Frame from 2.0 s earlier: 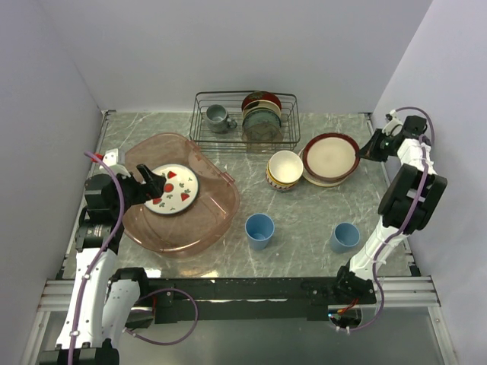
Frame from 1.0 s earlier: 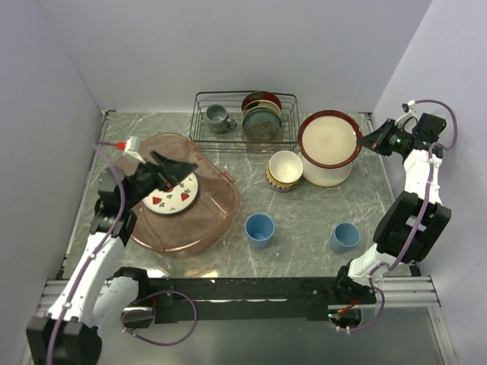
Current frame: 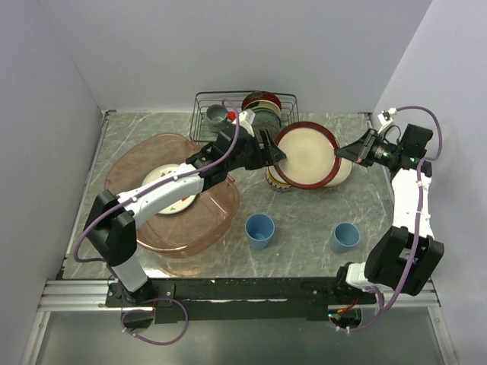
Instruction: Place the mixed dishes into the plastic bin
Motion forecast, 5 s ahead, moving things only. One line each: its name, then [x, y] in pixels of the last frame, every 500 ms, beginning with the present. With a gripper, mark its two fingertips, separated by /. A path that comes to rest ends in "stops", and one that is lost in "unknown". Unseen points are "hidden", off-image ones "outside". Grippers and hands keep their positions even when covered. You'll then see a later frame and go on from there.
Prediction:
red-rimmed plate: [307, 155] [289, 168] [268, 177] [235, 173] [206, 166] [183, 163] [164, 167] [164, 176] [163, 181] [165, 177] [170, 175]
robot's left gripper: [268, 160]/[285, 156] [272, 161]/[273, 161] [239, 178]/[239, 178] [205, 176]/[205, 175] [181, 176]/[181, 175] [158, 166]/[158, 166] [145, 184]/[145, 183] [147, 195]/[147, 195] [145, 194]/[145, 193] [147, 187]/[147, 187] [150, 185]/[151, 183]
robot's right gripper: [336, 151]/[336, 151] [329, 156]/[329, 156] [318, 164]/[325, 159] [315, 171]/[323, 163] [315, 171]/[326, 165] stops

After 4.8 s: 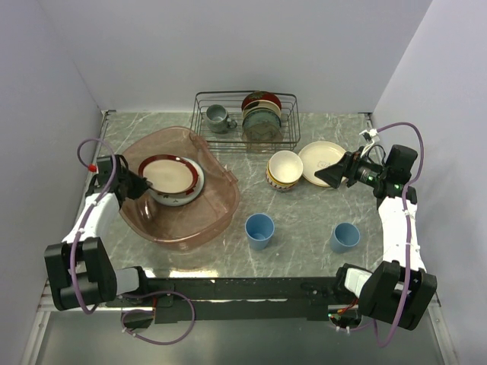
robot's left gripper: [150, 185]/[151, 184] [156, 189]/[160, 183] [157, 192]/[166, 178] [157, 193]/[169, 176] [156, 193]/[169, 175] [150, 196]/[165, 177] [144, 181]/[162, 164] [133, 171]/[156, 162] [133, 175]/[158, 170] stops
robot's right gripper: [316, 172]/[328, 167] [315, 172]/[328, 167] [315, 173]/[328, 167] [315, 173]/[328, 167] [315, 173]/[328, 168] [315, 173]/[328, 168] [316, 173]/[328, 168] [323, 172]/[340, 167] [332, 168]/[354, 165] [337, 162]/[360, 161] [343, 164]/[363, 167]

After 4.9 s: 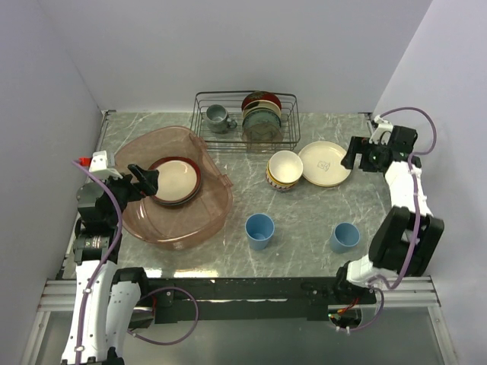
cream plate with bear drawing: [324, 163] [324, 164] [324, 165] [329, 159] [330, 156] [327, 153] [323, 150] [312, 158] [292, 173] [287, 183] [279, 185]
robot's left gripper: [131, 175]/[156, 170] [132, 176]/[157, 171] [133, 176]/[158, 171] [133, 176]/[158, 171] [132, 176]/[157, 171] [148, 173]/[170, 173] [166, 177]/[181, 176] [190, 182]/[204, 181] [227, 184]/[247, 184] [245, 184]/[262, 185] [252, 186]/[256, 186]
robot's right gripper: [342, 163]/[364, 164] [345, 169]/[354, 171] [348, 170]/[349, 170] [354, 164]/[354, 164] [358, 156]/[359, 156] [356, 154]/[357, 154] [352, 149]/[352, 149] [341, 156]/[342, 156] [317, 163]/[317, 163] [311, 170]/[311, 169] [309, 171]/[309, 171]

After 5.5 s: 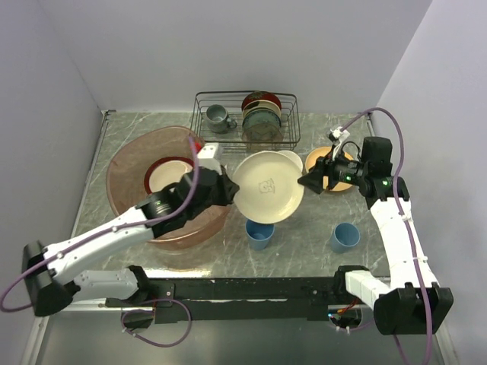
cream plate with bear drawing: [268, 187] [225, 168] [197, 160] [170, 159] [162, 167] [166, 172] [169, 175] stops
robot's left gripper: [237, 186]/[237, 186] [193, 175]/[193, 175] [174, 175]/[174, 175] [147, 175]/[147, 175] [145, 189]/[146, 188] [149, 191]/[149, 191] [152, 191]/[152, 191] [148, 195]/[156, 183] [141, 189]/[156, 171] [141, 178]/[162, 165] [145, 177]/[167, 171]
robot's right gripper: [298, 180]/[310, 170] [302, 186]/[318, 173] [304, 184]/[321, 171] [305, 183]/[322, 171] [305, 183]/[322, 172] [305, 182]/[323, 172] [305, 182]/[323, 172] [306, 182]/[323, 172] [306, 182]/[325, 172] [312, 180]/[332, 171] [325, 176]/[346, 170]

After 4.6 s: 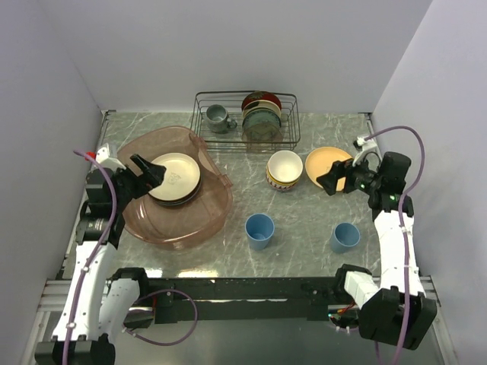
orange plate: [331, 169] [331, 169] [331, 169] [331, 169] [331, 169] [331, 169] [331, 169] [328, 170] [333, 162] [331, 160] [323, 162]
robot's left gripper: [143, 178]/[164, 168] [145, 177]/[168, 172] [144, 174]/[168, 171] [143, 174]/[167, 170] [141, 174]/[165, 170] [141, 174]/[166, 171] [141, 174]/[166, 171] [141, 174]/[166, 171] [141, 174]/[165, 170] [151, 175]/[173, 173] [178, 178]/[192, 177]
robot's right gripper: [317, 178]/[338, 170] [327, 176]/[348, 170] [330, 176]/[352, 173] [334, 172]/[354, 174] [341, 173]/[362, 180] [346, 176]/[362, 184] [348, 179]/[356, 184] [349, 182]/[351, 183] [355, 178]/[355, 178] [361, 155]/[361, 155] [348, 163]/[348, 163]

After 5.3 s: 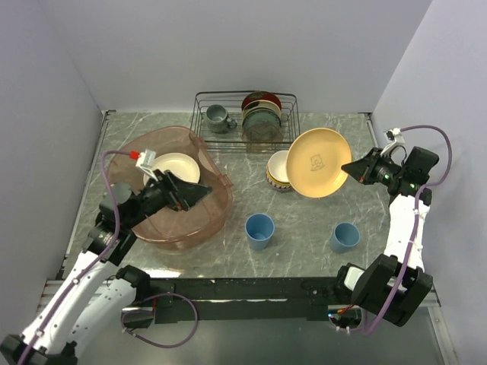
orange plate: [319, 163] [312, 167] [304, 172] [300, 175] [289, 175] [255, 168] [219, 156] [191, 151] [168, 153] [163, 161] [165, 167]
robot's left gripper: [200, 185]/[212, 187] [235, 191]/[253, 193] [258, 184]/[284, 187] [266, 180]/[280, 182] [269, 181]/[270, 181] [228, 176]/[229, 176] [194, 167]/[195, 167] [170, 164]/[171, 164] [150, 173]/[151, 173] [147, 179]/[148, 178] [151, 184]/[152, 183]
robot's right gripper: [343, 166]/[343, 166] [335, 167]/[335, 167] [327, 169]/[327, 169] [322, 171]/[322, 171] [318, 172]/[320, 172] [311, 177]/[324, 166] stops

